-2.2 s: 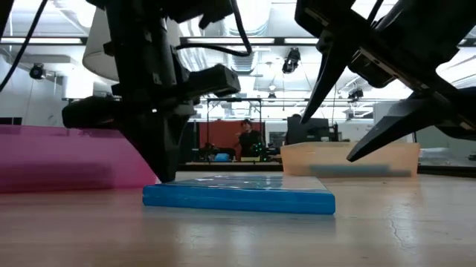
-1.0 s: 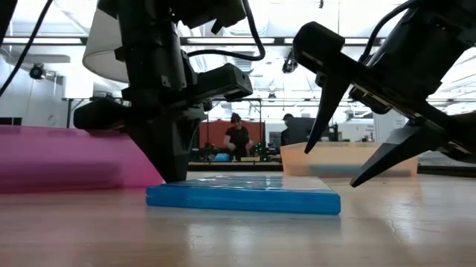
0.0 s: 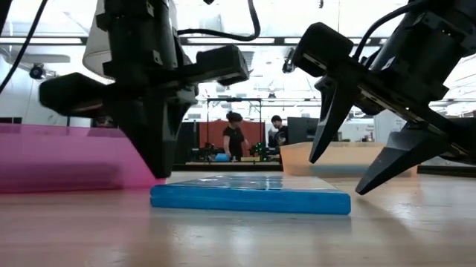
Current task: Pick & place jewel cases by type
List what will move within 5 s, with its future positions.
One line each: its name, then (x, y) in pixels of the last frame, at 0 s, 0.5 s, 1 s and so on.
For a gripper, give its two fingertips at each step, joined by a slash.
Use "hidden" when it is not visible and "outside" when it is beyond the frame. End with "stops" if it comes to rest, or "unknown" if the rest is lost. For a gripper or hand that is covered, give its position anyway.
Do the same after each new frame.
blue plastic disc case: (250, 194) (274, 194) (298, 193) (323, 193) (325, 193) (327, 192) (334, 192) (333, 191) (317, 176) (313, 159) (315, 142)
robot's left gripper: (162, 173)/(162, 173) (195, 206)/(195, 206) (228, 204)/(228, 204) (214, 206)/(214, 206) (221, 205)/(221, 205) (242, 199)/(242, 199) (248, 194)/(248, 194) (259, 192)/(259, 192) (266, 190)/(266, 190) (269, 191)/(269, 191) (264, 167)/(264, 167)
robot's right gripper: (315, 161)/(357, 188) (344, 163)/(391, 190) (357, 170)/(398, 192) (348, 167)/(383, 185) (326, 165)/(359, 185) (330, 166)/(362, 187) (346, 169)/(376, 187) (333, 170)/(361, 187) (304, 119)/(328, 147) (317, 135)/(335, 154) (323, 125)/(323, 126)

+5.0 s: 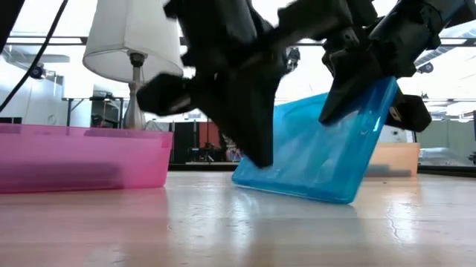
blue plastic disc case: (315, 142) (316, 66) (320, 71) (326, 95) (331, 119) (325, 128) (318, 136) (318, 138) (320, 137) (330, 153) (339, 158)
translucent orange bin: (350, 159) (350, 159) (350, 159) (350, 159) (350, 159) (345, 159) (340, 159) stops
blue plastic disc case: (350, 169) (350, 169) (350, 169) (350, 169) (350, 169) (344, 167) (339, 166) stops
robot's left gripper: (264, 167)/(264, 167) (284, 71)/(300, 59) outside outside outside outside outside outside outside outside outside
robot's right gripper: (323, 125)/(323, 126) (319, 61)/(319, 61) (325, 54)/(326, 55) (331, 96)/(331, 96) (330, 112)/(330, 112) (323, 129)/(323, 129) (314, 129)/(314, 129) (310, 126)/(320, 134) (307, 106)/(325, 120) (309, 83)/(329, 97) (309, 63)/(329, 77)

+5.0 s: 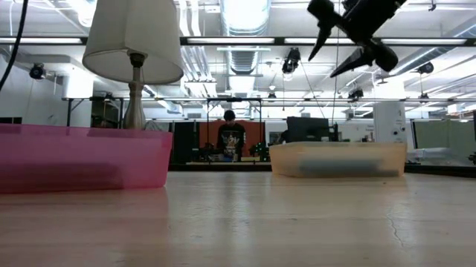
robot's left gripper: outside outside outside outside outside (110, 1)/outside (91, 12)/(83, 2) (83, 32)/(73, 23) (80, 34)/(69, 25) (85, 38)/(74, 28) (86, 38)/(74, 29)
robot's right gripper: (309, 63)/(329, 77) (325, 2)/(336, 25) outside outside outside outside outside outside outside outside outside/(440, 4)

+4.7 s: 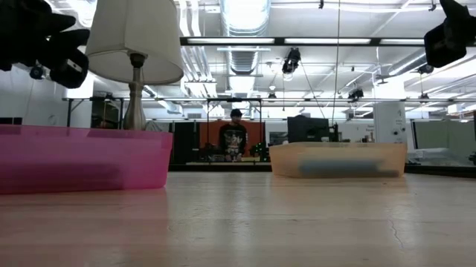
robot's right gripper: outside (464, 5)/(424, 37) stops

